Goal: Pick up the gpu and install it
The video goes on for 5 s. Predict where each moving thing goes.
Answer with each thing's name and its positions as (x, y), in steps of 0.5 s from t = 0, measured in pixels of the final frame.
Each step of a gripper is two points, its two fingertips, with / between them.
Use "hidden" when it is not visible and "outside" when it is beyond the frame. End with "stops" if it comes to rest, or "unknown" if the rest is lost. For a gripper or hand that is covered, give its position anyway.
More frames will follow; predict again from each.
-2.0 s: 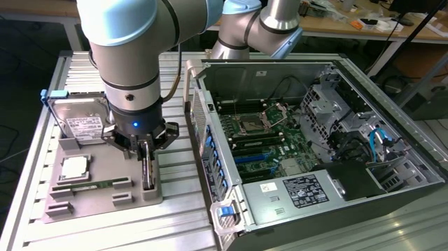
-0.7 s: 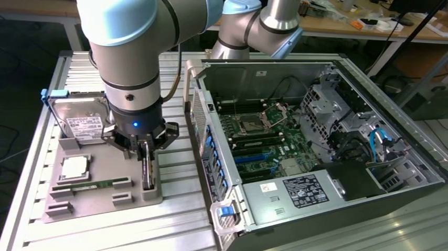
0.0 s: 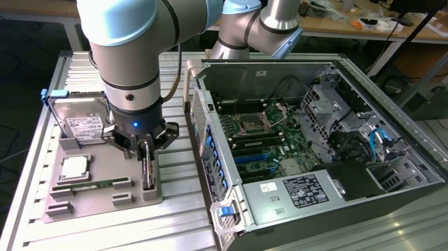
graphics card: (148, 165) (148, 165) (148, 165) (148, 165) (147, 163) (147, 162) (146, 160) (145, 159) (145, 159) (144, 155) (144, 151)
gripper: (152, 157)/(143, 158) (152, 157)/(143, 158) (152, 157)/(143, 158) (152, 157)/(143, 157) (152, 155)/(143, 156) (151, 153)/(142, 154) (151, 151)/(142, 151) (151, 151)/(142, 151) (151, 150)/(142, 150) (150, 145)/(141, 146) (150, 142)/(141, 142)

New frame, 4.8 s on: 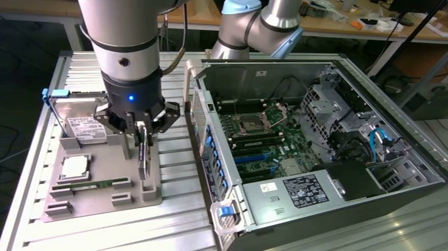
graphics card: (144, 152) (144, 150) (143, 147) (143, 146) (143, 144) (143, 142) (142, 141) stops
gripper: (150, 144)/(141, 144) (150, 140)/(140, 141) (150, 138)/(140, 139) (149, 136)/(140, 136) (149, 134)/(139, 134) (149, 133)/(139, 133) (149, 131)/(139, 132) (149, 130)/(139, 130) stops

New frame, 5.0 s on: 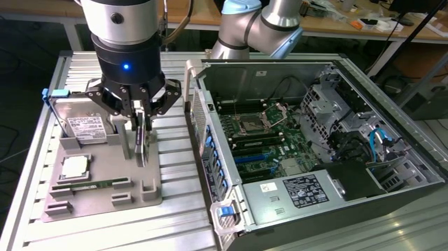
graphics card: (142, 137) (142, 136) (141, 134) (141, 132) (141, 131) (140, 130) (140, 130) stops
gripper: (148, 127)/(138, 128) (148, 126)/(138, 127) (148, 124)/(138, 125) (148, 122)/(137, 122) (147, 120)/(137, 120) (147, 119)/(137, 120) stops

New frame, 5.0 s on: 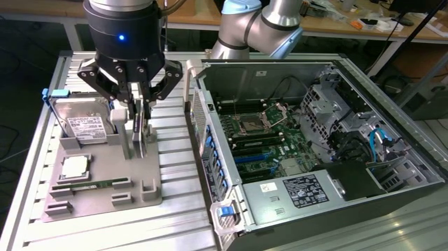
gripper: (147, 116)/(136, 116) (147, 115)/(136, 115) (147, 114)/(136, 114) (147, 113)/(135, 114) (146, 112)/(135, 113) (146, 112)/(135, 112) (146, 111)/(135, 112) (146, 111)/(135, 111) (146, 110)/(135, 111) stops

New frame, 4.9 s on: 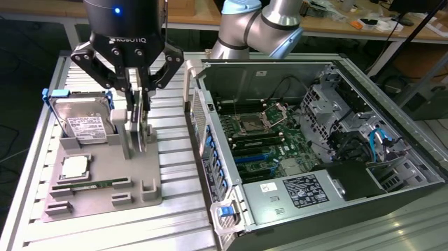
graphics card: (138, 119) (138, 117) (138, 115) (137, 113) (137, 109) (136, 105) (136, 102) (135, 100) (135, 98) (135, 95) (134, 94)
gripper: (146, 108)/(134, 108) (146, 105)/(134, 105) (145, 103)/(133, 103) (145, 100)/(133, 100) (145, 96)/(132, 96) (144, 90)/(131, 90) (144, 87)/(131, 87) (143, 85)/(130, 85) (143, 83)/(130, 83) (143, 80)/(129, 80) (143, 79)/(129, 79)

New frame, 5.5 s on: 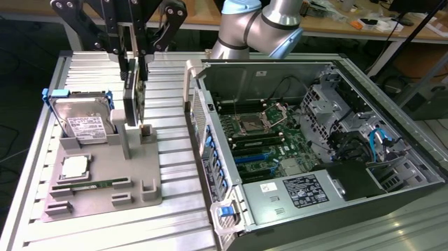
graphics card: (134, 93) (134, 92) (134, 91) (134, 91) (134, 90) (135, 90) (138, 90) (140, 90) (141, 90) stops
gripper: (142, 78)/(129, 78) (142, 77)/(129, 77) (142, 76)/(129, 76) (142, 75)/(128, 75) (142, 75)/(128, 75) (144, 75)/(130, 75) (146, 75)/(133, 75) (148, 75)/(134, 75) (149, 75)/(136, 75) stops

